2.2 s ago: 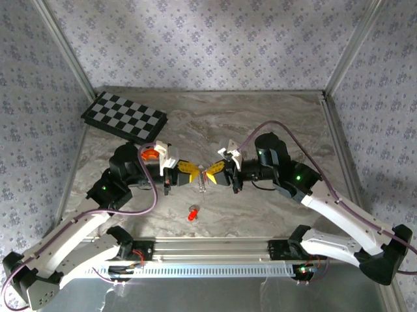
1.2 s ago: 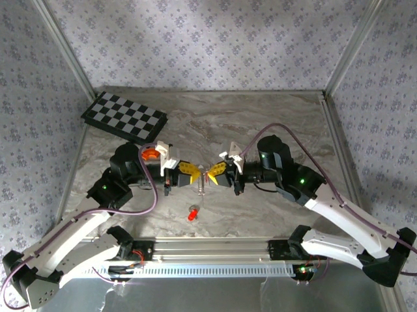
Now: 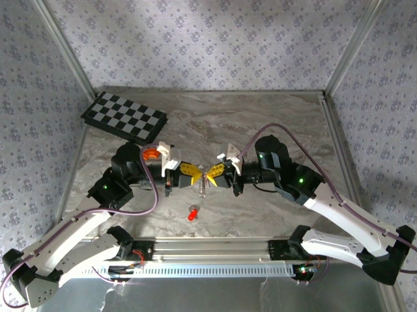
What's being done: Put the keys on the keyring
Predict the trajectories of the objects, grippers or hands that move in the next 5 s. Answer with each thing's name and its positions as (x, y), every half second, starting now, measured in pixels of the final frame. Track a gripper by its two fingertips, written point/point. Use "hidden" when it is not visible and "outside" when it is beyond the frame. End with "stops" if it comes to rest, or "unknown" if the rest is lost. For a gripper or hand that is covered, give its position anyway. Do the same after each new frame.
red-headed key: (207, 179) (207, 181) (206, 183) (206, 185) (206, 187) (205, 189) (205, 184) (206, 179) stops
robot's right gripper: (208, 176)/(208, 176) (208, 177)/(208, 177) (208, 179)/(208, 179) (207, 182)/(207, 182) (206, 184)/(207, 184) (206, 184)/(206, 184) (208, 182)/(208, 181) (209, 181)/(211, 173) (220, 166)/(222, 158) (213, 172)/(214, 166) (211, 172)/(211, 170)

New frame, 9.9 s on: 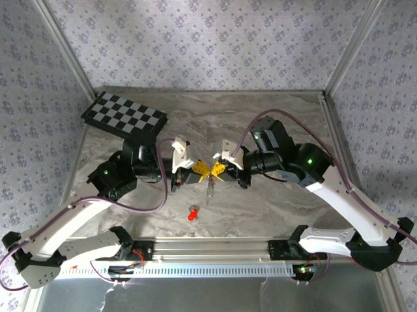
large metal keyring: (210, 181) (211, 180) (210, 177) (213, 178) (214, 176) (215, 177) (214, 177) (215, 178) (217, 177) stops
red-headed key: (214, 181) (214, 179) (215, 175) (217, 175) (219, 175) (220, 177) (219, 178) (220, 177) (222, 175) stops
robot's left gripper: (209, 171)/(209, 171) (211, 168)/(211, 168) (210, 163)/(210, 163) (211, 163)/(211, 163) (209, 158)/(211, 166) (210, 164)/(211, 171) (214, 169)/(214, 169) (214, 168)/(214, 168) (217, 164)/(217, 165) (214, 155)/(215, 163) (214, 161)/(215, 169)
robot's right gripper: (213, 173)/(213, 172) (212, 172)/(213, 168) (213, 167)/(214, 162) (215, 165)/(215, 165) (218, 166)/(218, 166) (218, 170)/(218, 170) (217, 171)/(217, 171) (216, 171)/(217, 167) (219, 166)/(219, 166) (222, 165)/(222, 165) (222, 169)/(222, 168)

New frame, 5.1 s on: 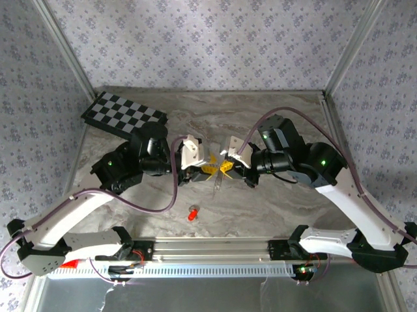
red-headed key: (222, 174) (223, 176) (225, 177) (225, 178) (225, 178) (226, 177) (228, 176) (229, 176) (230, 180) stops
robot's left gripper: (215, 161)/(216, 169) (218, 168)/(218, 169) (219, 168)/(219, 168) (222, 168)/(222, 168) (216, 156)/(218, 165) (220, 164)/(221, 169) (220, 169)/(220, 169) (223, 169)/(223, 169) stops
robot's right gripper: (222, 169)/(222, 168) (222, 170)/(222, 170) (222, 169)/(223, 167) (224, 168)/(224, 168) (224, 168)/(224, 168) (224, 168)/(224, 168) (224, 171)/(224, 170) (229, 174)/(230, 171) (230, 178)/(231, 170) (227, 175)/(228, 166) (226, 172)/(226, 172)

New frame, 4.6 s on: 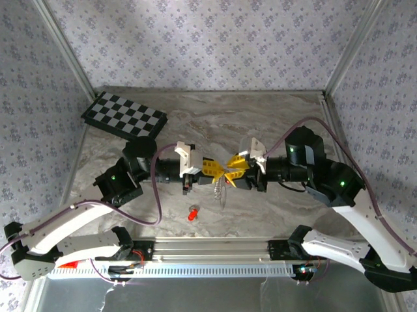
robot's right gripper: (226, 175)/(227, 166) (226, 172)/(226, 172) (227, 171)/(227, 170) (225, 173)/(225, 173) (225, 173)/(226, 170) (226, 174)/(226, 169) (229, 174)/(230, 170) (226, 172)/(226, 172) (224, 176)/(224, 176) (229, 179)/(230, 174) (230, 176)/(232, 164)

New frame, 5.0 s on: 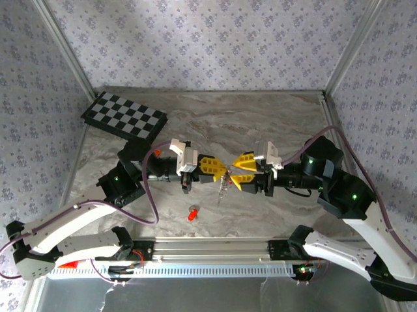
large metal keyring: (224, 180) (224, 179) (223, 176) (221, 175) (220, 175) (220, 176) (221, 178) (222, 181) (218, 182) (217, 184) (218, 187)
robot's left gripper: (225, 168)/(225, 168) (225, 167)/(225, 168) (222, 161)/(223, 166) (217, 159)/(219, 167) (219, 166)/(219, 167) (221, 169)/(221, 169) (219, 170)/(219, 171) (219, 174)/(219, 174) (220, 177)/(220, 177) stops
robot's right gripper: (230, 176)/(232, 164) (226, 171)/(227, 168) (227, 168)/(227, 168) (225, 168)/(226, 168) (224, 169)/(224, 169) (225, 173)/(227, 165) (226, 171)/(227, 168) (229, 181)/(231, 172) (226, 178)/(226, 176) (224, 178)/(224, 178) (223, 180)/(223, 179)

